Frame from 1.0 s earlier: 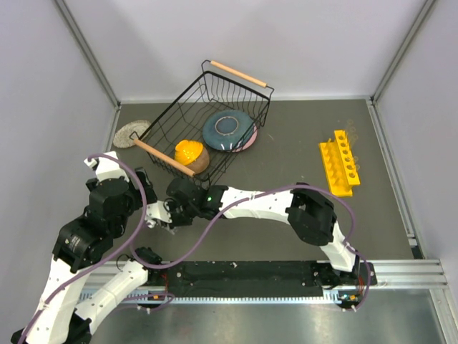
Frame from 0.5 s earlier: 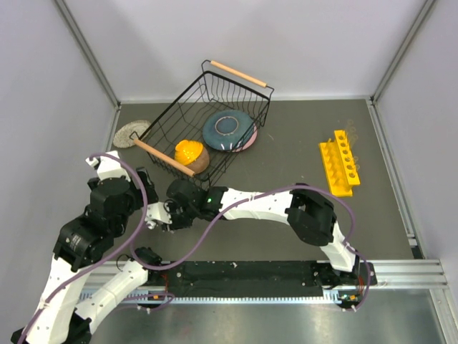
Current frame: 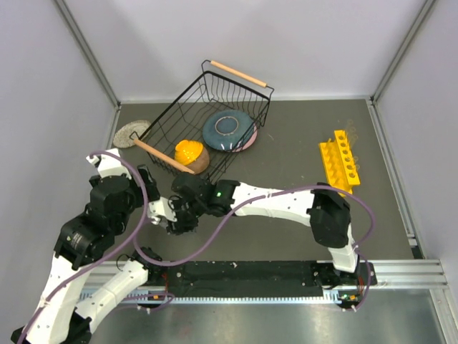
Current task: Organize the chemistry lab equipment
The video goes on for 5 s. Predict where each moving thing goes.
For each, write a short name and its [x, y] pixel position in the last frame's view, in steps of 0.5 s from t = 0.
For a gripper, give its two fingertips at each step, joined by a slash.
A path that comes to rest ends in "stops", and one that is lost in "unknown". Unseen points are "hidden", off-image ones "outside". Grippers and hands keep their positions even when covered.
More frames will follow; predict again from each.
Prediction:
robot's left gripper: [124, 187]/[153, 180] [146, 184]/[173, 181] [209, 186]/[228, 190] [265, 196]/[277, 201] [270, 201]/[275, 204] [269, 204]/[269, 204] [252, 215]/[252, 215] [248, 216]/[248, 216] [244, 214]/[244, 215] [184, 179]/[206, 186] [135, 157]/[163, 152]
robot's right gripper: [175, 233]/[172, 221] [227, 220]/[227, 209] [284, 187]/[291, 181] [299, 176]/[305, 173] [300, 178]/[306, 175] [300, 179]/[306, 176] [280, 210]/[280, 193] [258, 216]/[252, 203] [250, 207]/[249, 206] [242, 203]/[242, 202] [194, 224]/[194, 223]

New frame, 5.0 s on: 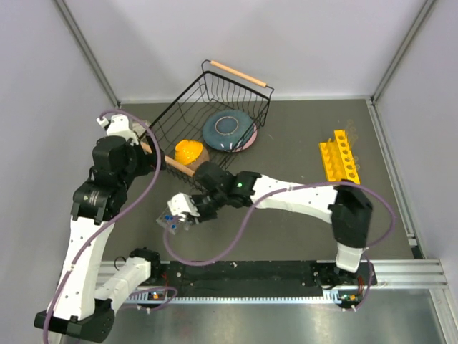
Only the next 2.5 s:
robot's left gripper: [134, 158]/[162, 153] [124, 169]/[153, 164] [124, 171]/[153, 166] [123, 174]/[152, 169] [120, 171]/[150, 165] [136, 164]/[163, 159]
robot's right gripper: [190, 222]/[190, 221] [180, 213]/[180, 212] [182, 214]/[182, 213] [184, 218]/[183, 214] [185, 220]/[180, 204] [232, 167]/[240, 138]

